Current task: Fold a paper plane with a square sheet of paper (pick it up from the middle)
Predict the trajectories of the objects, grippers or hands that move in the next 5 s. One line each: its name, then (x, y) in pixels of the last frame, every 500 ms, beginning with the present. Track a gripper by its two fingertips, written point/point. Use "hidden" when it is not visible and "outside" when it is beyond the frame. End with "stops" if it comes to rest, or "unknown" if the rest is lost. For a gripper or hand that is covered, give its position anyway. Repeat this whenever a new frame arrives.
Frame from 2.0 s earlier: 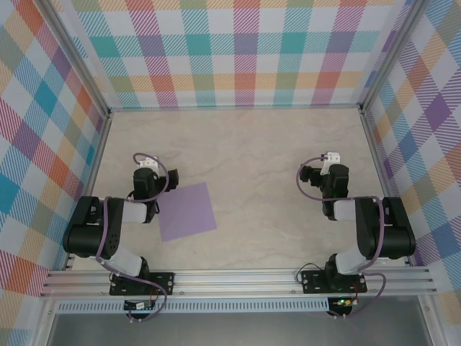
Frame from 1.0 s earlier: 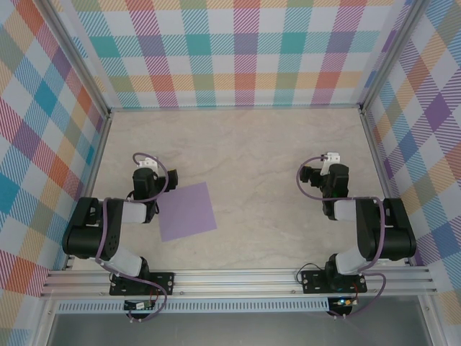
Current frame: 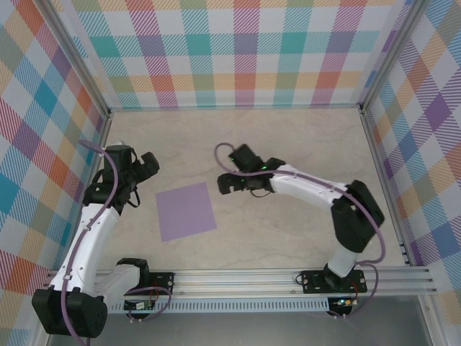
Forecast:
purple paper sheet: (185, 211) (185, 211) (186, 211) (232, 198) (236, 197) (243, 198) (258, 200) stops
robot's left gripper: (123, 173)/(149, 160) (114, 177)/(140, 163) (111, 177)/(137, 162) (111, 177)/(137, 162) (113, 177)/(139, 162) (115, 177)/(141, 163) (139, 182)/(161, 169) (158, 197)/(177, 182) (160, 198)/(179, 183) stops
robot's right gripper: (224, 185)/(248, 179) (185, 215)/(206, 201) (191, 214)/(210, 197) (243, 195)/(266, 186) (213, 176)/(232, 169) (222, 180)/(241, 177) (254, 189)/(277, 189) (245, 199)/(268, 195) (248, 201)/(272, 198) stops

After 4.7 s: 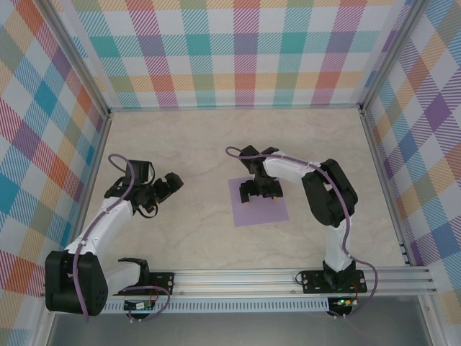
purple paper sheet: (258, 200) (258, 200) (258, 200) (259, 200) (258, 199) (251, 198) (235, 193) (227, 190) (235, 192) stops
robot's left gripper: (161, 200)/(180, 185) (161, 201)/(180, 185) (163, 201)/(181, 186) (164, 201)/(182, 186) (165, 202)/(184, 187) (166, 203)/(185, 188) (180, 200)/(194, 184) (196, 199)/(207, 183) (211, 202)/(220, 190) (222, 199)/(230, 191) (217, 200)/(225, 194)
robot's right gripper: (249, 201)/(272, 198) (253, 200)/(273, 198) (255, 197)/(274, 195) (248, 195)/(272, 193) (249, 198)/(270, 195) (252, 197)/(266, 195) (223, 181)/(226, 182) (223, 186)/(233, 190) (234, 186)/(247, 189) (240, 187)/(255, 190) (235, 192)/(253, 191)

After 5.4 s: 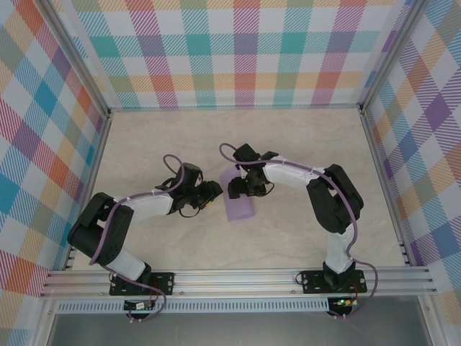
robot's left gripper: (213, 199)/(221, 192) (214, 198)/(222, 192) (220, 197)/(227, 192) (221, 192)/(228, 188) (223, 187)/(230, 183) (223, 188)/(230, 184) (223, 187)/(230, 184) (224, 185)/(230, 182) (231, 186)/(235, 184) (237, 186)/(238, 186) (237, 189)/(237, 189)
robot's right gripper: (234, 196)/(250, 194) (243, 192)/(256, 191) (248, 194)/(259, 193) stops

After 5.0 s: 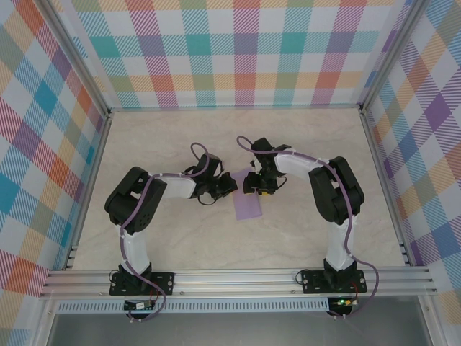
robot's right gripper: (249, 195)/(261, 195) (247, 192)/(260, 193) (250, 179)/(258, 180) (241, 183)/(241, 183) (242, 187)/(242, 187) (252, 188)/(252, 188) (261, 179)/(261, 179) (242, 185)/(242, 185) (259, 174)/(259, 174) (243, 177)/(243, 177) (254, 166)/(254, 166)

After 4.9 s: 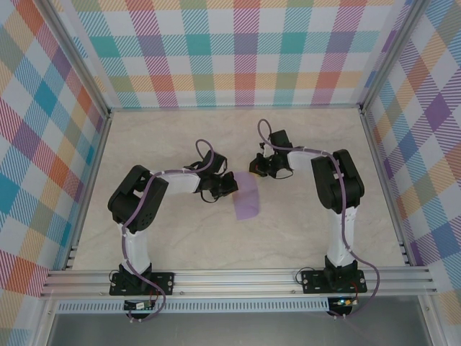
purple paper sheet: (246, 195) (246, 195) (246, 195) (246, 195) (246, 195) (246, 195) (245, 195) (242, 198) (236, 203) stops
robot's left gripper: (235, 194)/(235, 194) (235, 193)/(235, 193) (235, 194)/(235, 194) (235, 194)/(235, 194) (235, 193)/(235, 193) (235, 193)/(235, 193) (236, 192)/(236, 192) (229, 187)/(235, 185) (201, 194)/(212, 189) (194, 202)/(205, 196) (210, 202)/(220, 196)
robot's right gripper: (250, 171)/(250, 171) (249, 169)/(249, 169) (249, 197)/(249, 197) (258, 211)/(258, 211) (250, 192)/(250, 192) (250, 203)/(250, 203) (261, 219)/(261, 219) (251, 201)/(251, 201) (240, 216)/(240, 216) (228, 186)/(228, 186) (247, 185)/(247, 185)

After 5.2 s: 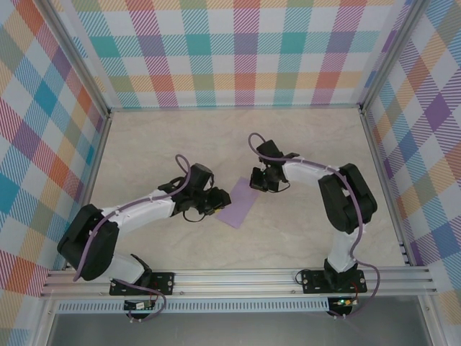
robot's left gripper: (224, 206)/(230, 203) (244, 213)/(244, 213) (245, 214)/(245, 214) (243, 216)/(243, 216) (242, 218)/(242, 218) (241, 218)/(241, 218) (241, 218)/(241, 218) (250, 207)/(250, 207) (252, 208)/(252, 208) (246, 216)/(246, 216) (241, 225)/(241, 225)
robot's right gripper: (253, 187)/(253, 187) (248, 202)/(248, 202) (247, 204)/(247, 204) (246, 204)/(246, 204) (247, 204)/(247, 204) (255, 192)/(255, 192) (264, 179)/(264, 179) (251, 193)/(251, 193) stops

